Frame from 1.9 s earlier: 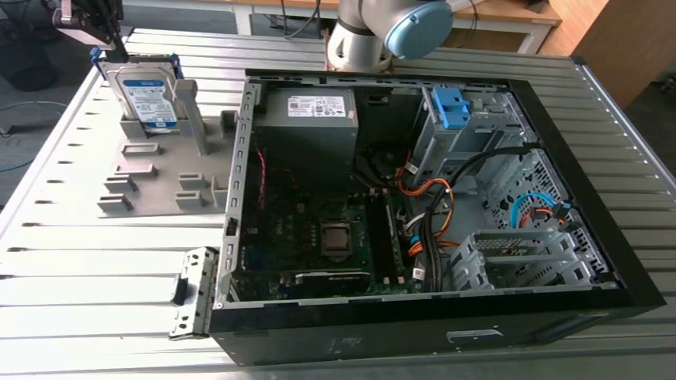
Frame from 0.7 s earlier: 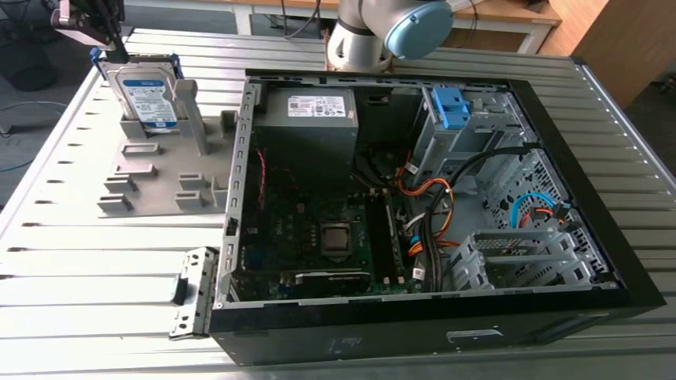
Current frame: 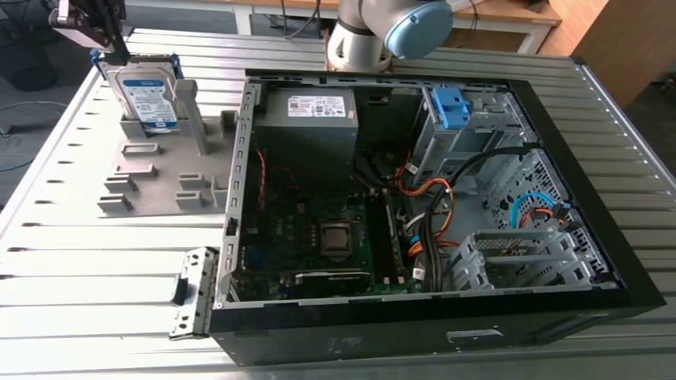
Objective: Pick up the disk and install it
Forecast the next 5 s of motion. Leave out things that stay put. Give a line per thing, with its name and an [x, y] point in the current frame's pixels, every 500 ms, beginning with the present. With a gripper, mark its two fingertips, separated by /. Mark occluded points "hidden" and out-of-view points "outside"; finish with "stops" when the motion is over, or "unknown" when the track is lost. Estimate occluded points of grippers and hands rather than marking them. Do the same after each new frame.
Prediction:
gripper: [120, 60]/[120, 61] [124, 55]/[117, 66] [125, 50]/[114, 69] stops

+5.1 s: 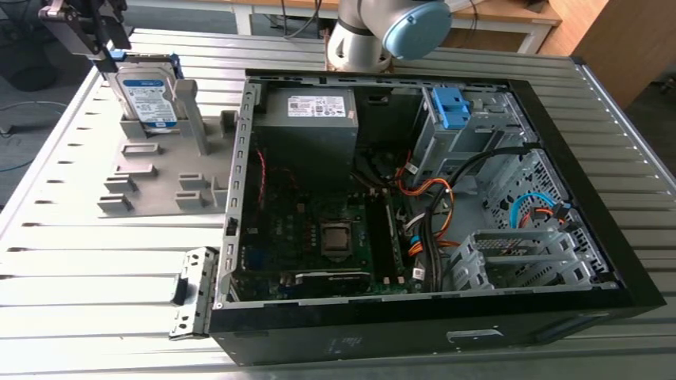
gripper: [123, 48]/[110, 70] [123, 48]/[109, 70] [123, 48]/[109, 70] [122, 47]/[108, 68] [123, 43]/[110, 64] [125, 40]/[112, 61] [128, 43]/[116, 63] [130, 48]/[119, 68] [131, 52]/[121, 72] [133, 57]/[124, 77] [135, 62]/[126, 82]

